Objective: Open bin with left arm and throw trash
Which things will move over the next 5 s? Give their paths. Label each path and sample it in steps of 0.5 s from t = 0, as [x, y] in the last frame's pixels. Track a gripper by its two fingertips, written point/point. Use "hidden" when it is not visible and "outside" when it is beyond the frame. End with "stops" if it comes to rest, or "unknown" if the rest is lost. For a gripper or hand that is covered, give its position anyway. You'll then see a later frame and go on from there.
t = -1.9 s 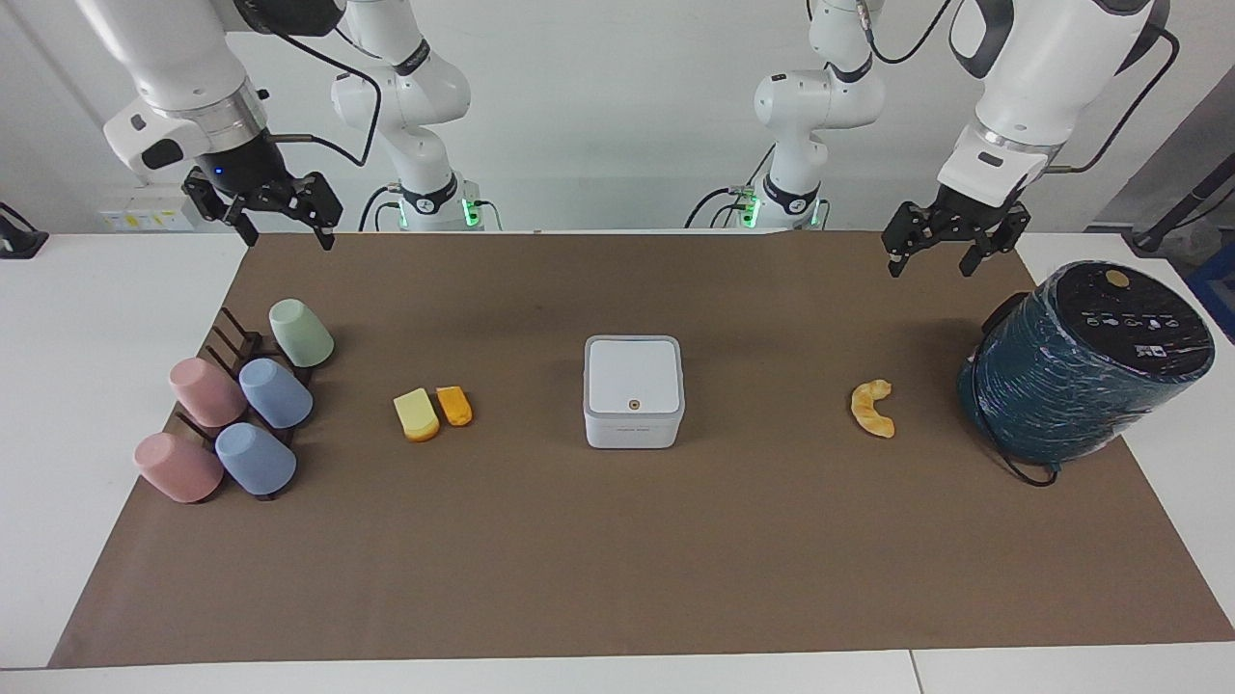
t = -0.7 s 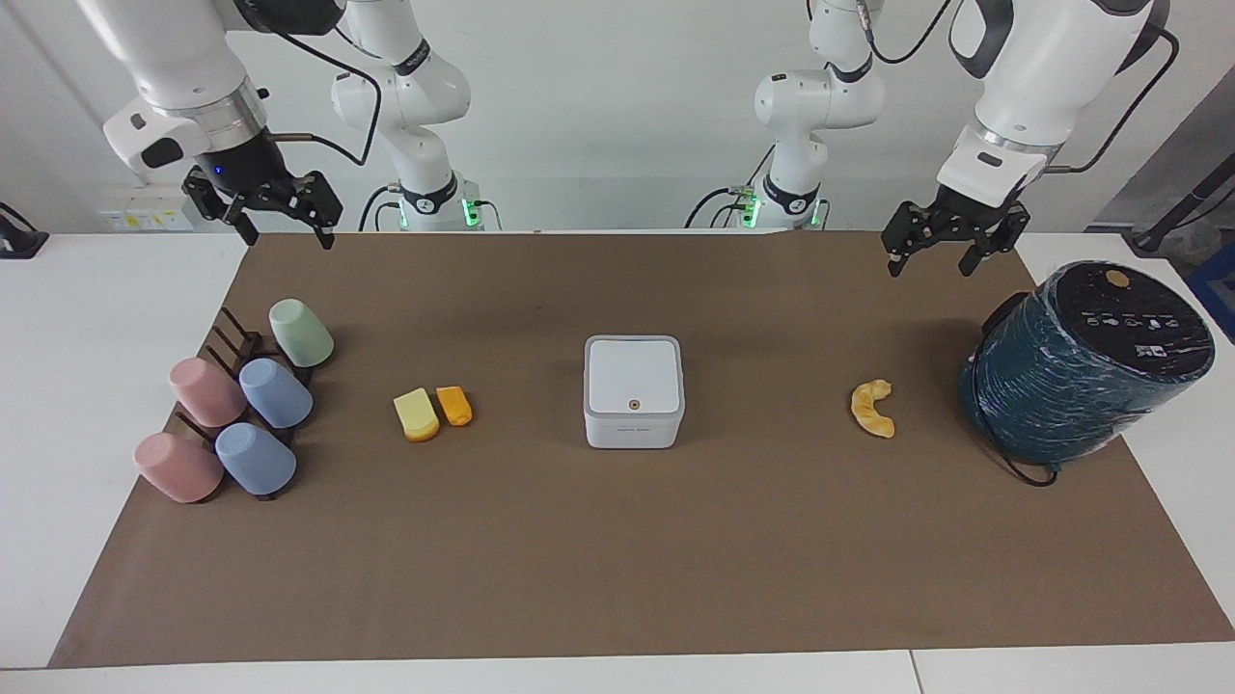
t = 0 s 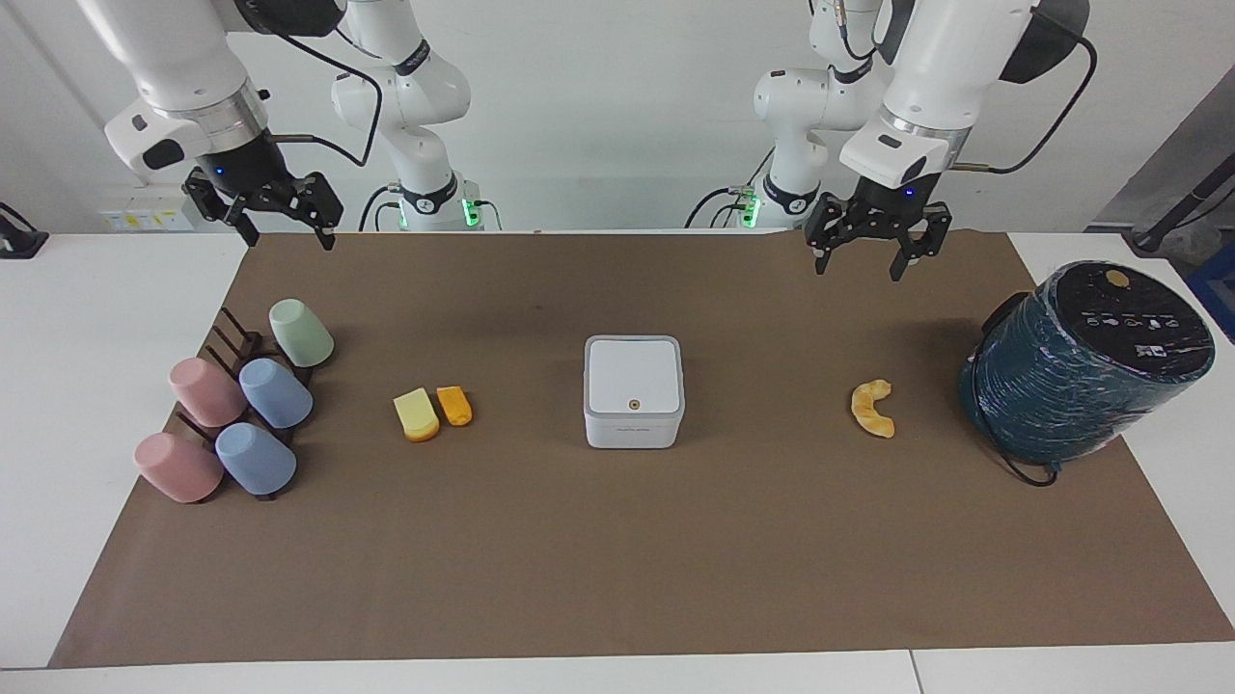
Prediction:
robot's left gripper: [822, 270]/[892, 276] [746, 276]/[812, 287] [685, 328]/[724, 333] [680, 363]/[681, 363] [671, 375]/[671, 375] [628, 389]/[629, 389] stops

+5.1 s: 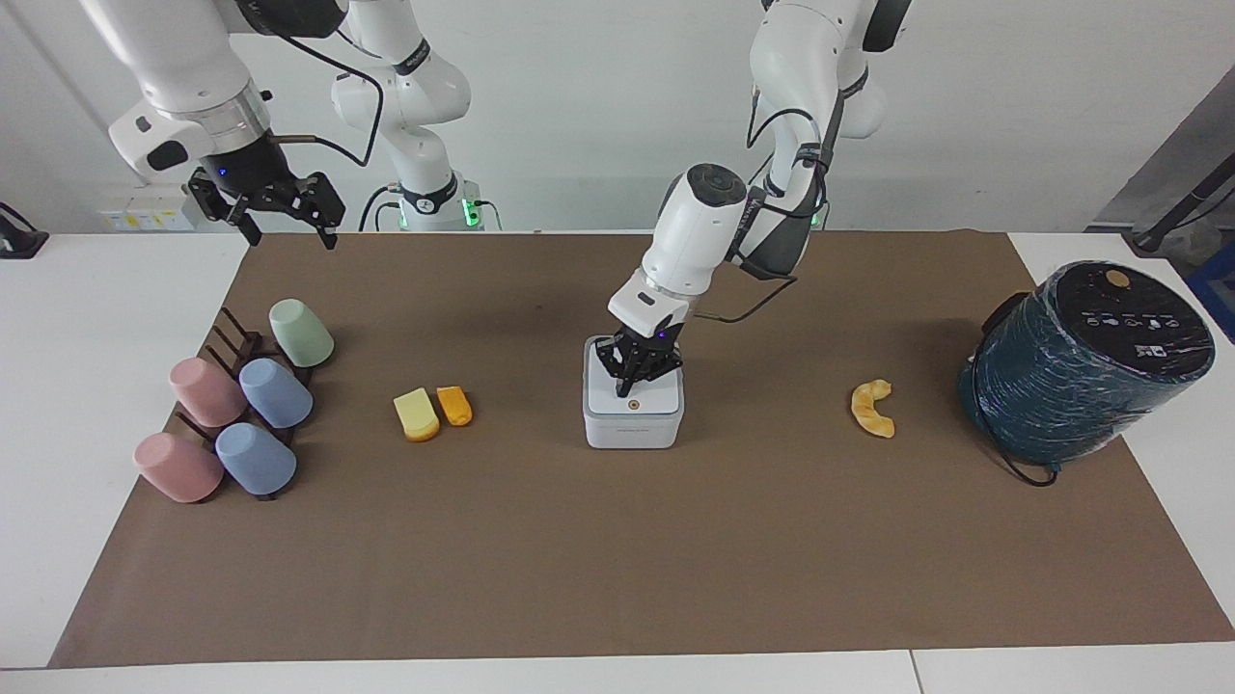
white bin lid: [633, 374] [633, 357] [633, 341] [633, 330] stops
yellow fruit chunk: [415, 414] [415, 414] [415, 414] [415, 414] [415, 415] [415, 418] [413, 415] [508, 392] [579, 384] [635, 390] [629, 391]
robot's left gripper: [623, 387]/[624, 387] [637, 355]/[638, 355] [695, 307]/[696, 307] [884, 316]/[885, 316] [920, 358]/[960, 356] [893, 385]/[954, 383] [861, 398]/[914, 397] [853, 403]/[898, 404] [853, 407]/[879, 408] [861, 411]/[865, 411] [865, 406]/[869, 406]
robot's right gripper: [259, 240]/[329, 244] [254, 248]/[326, 251] [294, 318]/[364, 315] [355, 403]/[417, 396] [380, 422]/[433, 408] [408, 424]/[418, 422] [413, 406]/[416, 406] [540, 383]/[543, 383] [614, 378]/[617, 378] [614, 377]/[643, 372] [559, 388]/[615, 378]

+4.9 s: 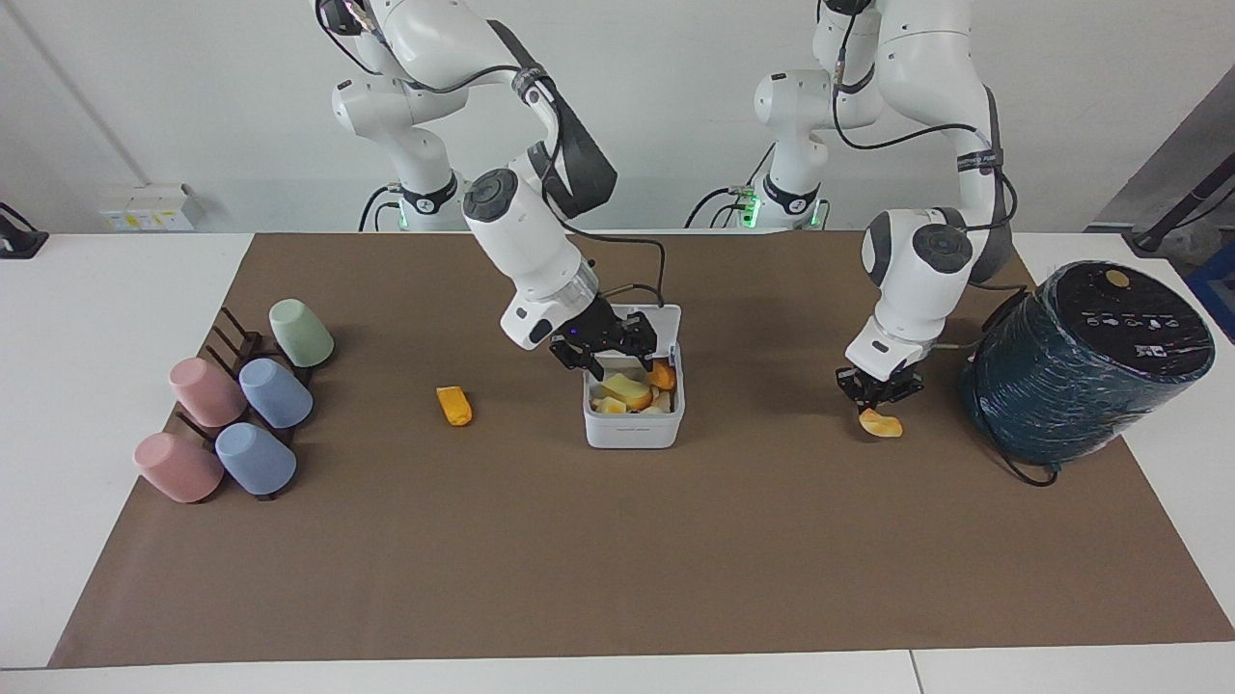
small orange fruit chunk: [453, 405] [453, 405] [453, 405] [453, 405] [455, 405] [455, 399] [455, 397] [455, 397] [455, 397] [455, 397] [491, 389]
curved orange peel: [878, 416] [788, 402] [710, 394] [658, 384] [655, 378] [649, 370] [654, 366] [656, 364] [631, 370] [612, 372] [608, 372]
robot's left gripper: [874, 410]/[878, 410] [770, 398]/[774, 397] [670, 393]/[674, 392] [637, 382]/[640, 382] [619, 380]/[645, 376] [608, 374]/[640, 370] [617, 370]/[649, 365] [618, 366]/[651, 360] [611, 371]/[644, 366] [612, 364]/[645, 358] [735, 372]/[769, 361]
robot's right gripper: [586, 380]/[640, 370] [471, 409]/[530, 393] [417, 414]/[471, 390] [427, 413]/[476, 389] [441, 412]/[468, 398] [448, 408]/[470, 399] [444, 401]/[467, 392] [444, 401]/[467, 392] [444, 401]/[467, 392] [444, 401]/[467, 392] [460, 398]/[484, 390]

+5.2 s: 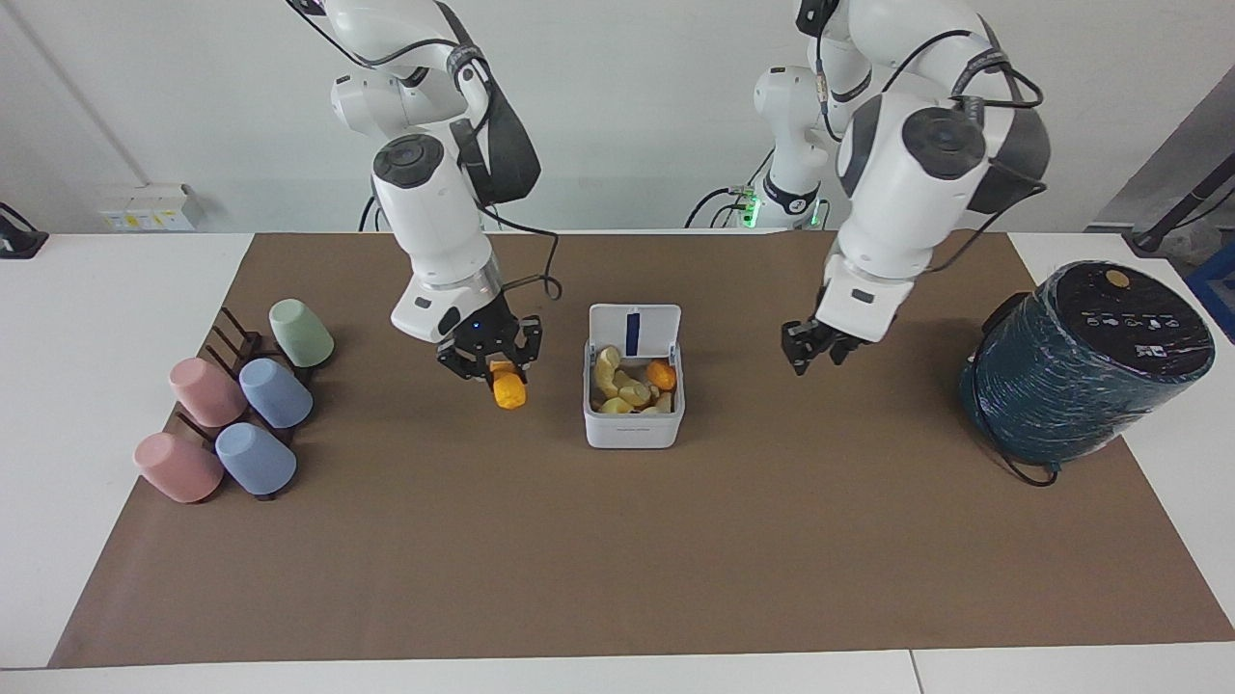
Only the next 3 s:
small orange fruit chunk: [507, 386] [595, 377] [632, 380] [638, 380] [641, 377] stops
robot's left gripper: [796, 370]/[831, 360] [936, 341]/[974, 339] [937, 287]/[993, 287] [924, 281]/[993, 282] [923, 281]/[992, 281] [917, 284]/[984, 284] [911, 284]/[980, 285]
robot's right gripper: [490, 389]/[516, 382] [589, 385]/[614, 378] [622, 378]/[647, 371] [627, 377]/[651, 371] [623, 374]/[655, 366] [609, 372]/[664, 358] [516, 392]/[581, 382]

